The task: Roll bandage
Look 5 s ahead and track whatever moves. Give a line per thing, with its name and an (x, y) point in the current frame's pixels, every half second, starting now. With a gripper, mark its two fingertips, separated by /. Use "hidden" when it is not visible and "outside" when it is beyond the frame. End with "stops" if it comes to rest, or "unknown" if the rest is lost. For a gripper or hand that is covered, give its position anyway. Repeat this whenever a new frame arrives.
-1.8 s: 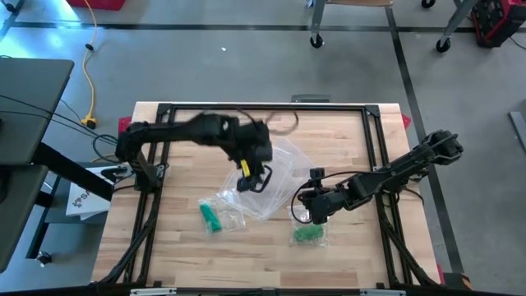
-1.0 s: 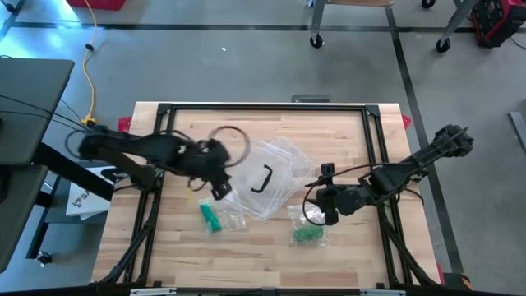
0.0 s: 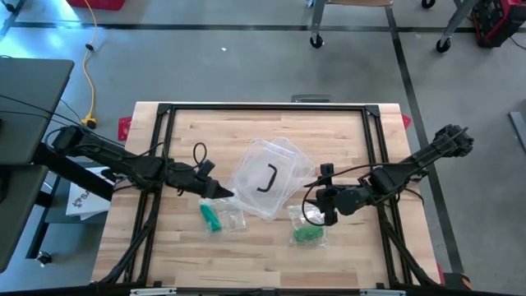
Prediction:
clear lid with black handle: (264, 178) (270, 162) (297, 167) (300, 138) (318, 152) (333, 159) (336, 139) (339, 119) (339, 114) (333, 132) (335, 155)
clear plastic container: (272, 170) (265, 155) stops
robot's left gripper: (230, 194)/(234, 195) (234, 181)/(234, 182) (254, 168)/(254, 171) (257, 160)/(259, 162) (269, 170)/(271, 173) (279, 175)/(280, 178) (276, 171)/(279, 177) (251, 159)/(259, 174) (251, 164)/(258, 178) (251, 166)/(258, 181) (249, 168)/(256, 182)
robot's right gripper: (304, 199)/(304, 187) (307, 198)/(306, 185) (306, 199)/(307, 187) (313, 185)/(318, 173) (320, 187)/(326, 173) (322, 172)/(330, 157) (325, 154)/(326, 153) (348, 112)/(349, 111) (328, 106)/(328, 105) (334, 129)/(335, 129) (332, 154)/(334, 152)

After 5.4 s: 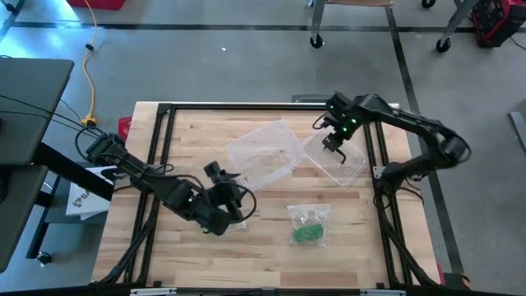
bagged green bandage roll: (309, 225) (309, 225) (305, 228) (302, 231) (290, 213) (281, 194) (275, 179) (270, 163) (271, 158) stops
robot's left gripper: (242, 174)/(249, 188) (240, 187)/(248, 200) (242, 184)/(249, 197) (241, 186)/(249, 199) (247, 183)/(255, 195) (277, 192)/(280, 207) (280, 208)/(280, 212) (274, 153)/(274, 153) (275, 136)/(275, 136) (277, 145)/(281, 150) (278, 169)/(279, 181)
robot's right gripper: (330, 147)/(334, 142) (322, 196)/(323, 191) (328, 210)/(331, 206) (316, 214)/(318, 211) (299, 214)/(299, 214) (294, 205)/(294, 205) (295, 205)/(295, 205) (307, 199)/(307, 197) (311, 205)/(312, 204) stops

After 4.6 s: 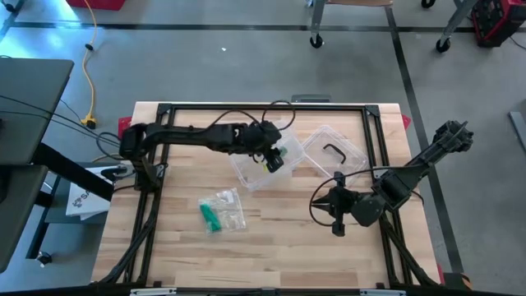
bagged teal bandage roll: (222, 212) (222, 212) (222, 212) (222, 212) (216, 207) (213, 198) (242, 182) (260, 168) (278, 154) (265, 163) (264, 166)
robot's left gripper: (276, 143)/(281, 151) (271, 178)/(271, 190) (237, 219)/(236, 231) (241, 222)/(237, 232) (233, 212)/(232, 219) (224, 200)/(224, 200) (256, 171)/(256, 171) (294, 147)/(294, 147) (294, 146)/(294, 146) (269, 152)/(269, 153) (266, 147)/(268, 160)

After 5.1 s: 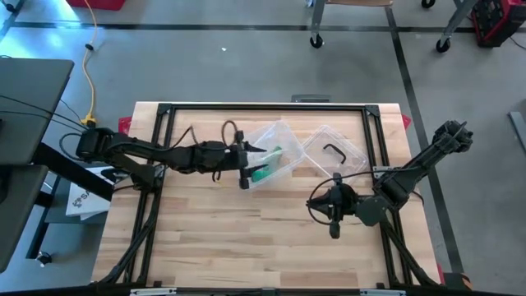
robot's left gripper: (266, 150)/(268, 163) (262, 146)/(263, 158) (270, 149)/(270, 150) (276, 149)/(276, 149) (274, 151)/(276, 156) (252, 145)/(255, 149) (258, 146)/(261, 150) (258, 161)/(260, 165) (254, 177)/(256, 181) (250, 175)/(252, 180) (250, 175)/(252, 180)
robot's right gripper: (306, 204)/(306, 202) (303, 198)/(304, 197) (304, 200)/(304, 199) (304, 204)/(305, 202) (305, 205)/(305, 203) (305, 202)/(305, 201) (304, 200)/(305, 199) (331, 162)/(332, 161) (336, 153)/(342, 148) (332, 156)/(338, 151) (330, 156)/(330, 155)

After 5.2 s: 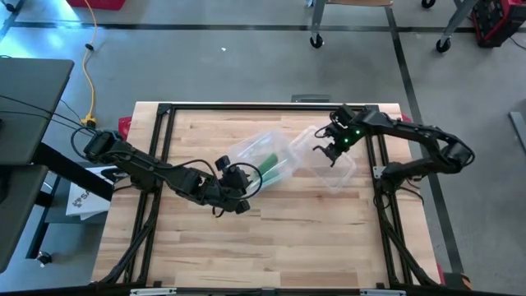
clear lid with black handle: (323, 158) (325, 154) (325, 153) (322, 150) (324, 150) (325, 149) (327, 148) (330, 143) (335, 142) (340, 144) (336, 162)
robot's right gripper: (326, 156)/(328, 155) (326, 156)/(326, 156) (324, 145)/(328, 140) (325, 150)/(330, 142) (327, 145)/(327, 145) (333, 137)/(333, 137) (329, 142)/(333, 137) (334, 142)/(337, 137) (335, 144)/(335, 144) (344, 139)/(344, 139) (342, 148)/(342, 147)

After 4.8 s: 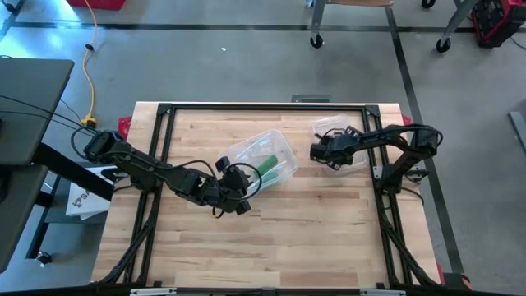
clear lid with black handle: (340, 145) (328, 187) (316, 224) (302, 243) (302, 243) (299, 243) (299, 241) (294, 232) (297, 230) (318, 230) (334, 231)
robot's left gripper: (250, 176)/(253, 180) (252, 177)/(254, 182) (263, 204)/(264, 210) (274, 245)/(274, 251) (268, 244)/(269, 248) (272, 241)/(274, 245) (272, 241)/(274, 245) (276, 241)/(277, 242) (285, 235)/(285, 235) (288, 240)/(288, 240) (288, 242)/(288, 242)
robot's right gripper: (344, 143)/(344, 143) (332, 170)/(332, 170) (312, 230)/(312, 230) (313, 251)/(313, 251) (338, 246)/(339, 244) (324, 251)/(325, 249) (325, 250)/(326, 248) (316, 240)/(318, 237) (297, 239)/(299, 235) (303, 241)/(304, 238) (326, 279)/(324, 269)

